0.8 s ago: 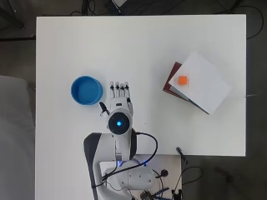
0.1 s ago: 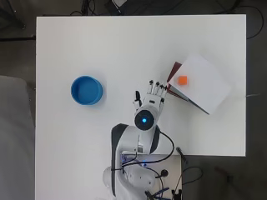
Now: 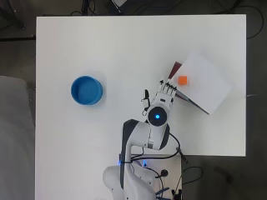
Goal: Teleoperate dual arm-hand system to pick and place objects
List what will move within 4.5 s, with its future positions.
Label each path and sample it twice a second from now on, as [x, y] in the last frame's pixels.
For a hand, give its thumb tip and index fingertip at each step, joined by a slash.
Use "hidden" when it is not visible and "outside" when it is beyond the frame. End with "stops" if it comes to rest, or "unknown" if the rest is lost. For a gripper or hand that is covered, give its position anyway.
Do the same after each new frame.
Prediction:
white five-fingered robot hand: [146, 90]/[162, 80] [166, 80]/[184, 73] [171, 77]/[185, 70] [147, 78]/[156, 71] [123, 79]/[126, 71] [99, 80]/[99, 71] [83, 82]/[82, 73] [73, 87]/[71, 76] [65, 89]/[69, 69] [70, 85]/[80, 59]

